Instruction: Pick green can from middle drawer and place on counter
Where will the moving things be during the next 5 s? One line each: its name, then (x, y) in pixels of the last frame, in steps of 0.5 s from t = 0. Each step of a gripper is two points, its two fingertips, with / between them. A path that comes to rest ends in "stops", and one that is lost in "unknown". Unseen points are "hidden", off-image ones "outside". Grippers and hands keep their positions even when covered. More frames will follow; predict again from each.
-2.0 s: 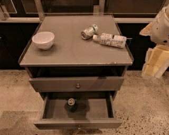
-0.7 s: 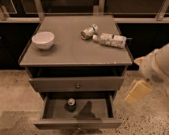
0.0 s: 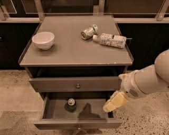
robot gripper: (105, 110)/(119, 76) (105, 113)/(120, 80) (99, 115)/(113, 86) (92, 116)/(105, 90) (87, 119)/(101, 93) (78, 122)/(91, 98) (75, 124)/(88, 100) (73, 121)/(87, 100) (71, 119)/(87, 99) (69, 119)/(85, 99) (67, 116)/(82, 97)

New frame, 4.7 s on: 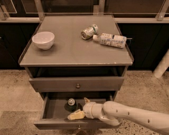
green can: (72, 105) (72, 105) (72, 105) (72, 105) (72, 105) (72, 105) (72, 105) (69, 107) (69, 107) (73, 104) (82, 100)
robot gripper: (69, 118)/(84, 98) (65, 116)/(81, 96) (63, 115)/(79, 96) (62, 115)/(77, 96) (61, 115)/(77, 96) (61, 115)/(76, 96) (62, 113)/(75, 98) (64, 109)/(71, 101) (64, 109)/(71, 101) (69, 105)/(76, 98) (78, 101)/(85, 95)

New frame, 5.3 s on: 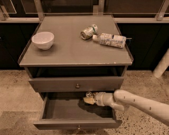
green can: (88, 98) (93, 101) (97, 104) (96, 105) (98, 103) (103, 98) (106, 87) (108, 79) (108, 81) (111, 79) (113, 69)
robot gripper: (84, 99)/(91, 94) (89, 102)/(96, 96) (94, 104)/(100, 98) (94, 105)/(100, 98) (96, 103)/(103, 96) (99, 98)/(107, 90) (103, 87)/(110, 78) (104, 80)/(112, 70) (104, 82)/(112, 72) (107, 80)/(115, 69) (109, 71)/(115, 58)

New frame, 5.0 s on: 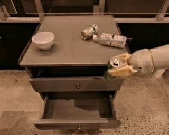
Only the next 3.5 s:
green can: (113, 69) (105, 54) (94, 44) (83, 42) (78, 39) (77, 40) (78, 42) (75, 46)
robot gripper: (109, 71)/(115, 58) (101, 57)/(106, 41) (91, 46)/(95, 31) (81, 44)/(83, 30) (76, 40)/(78, 27) (76, 41)/(78, 27) (77, 44)/(78, 28) (86, 47)/(76, 27)

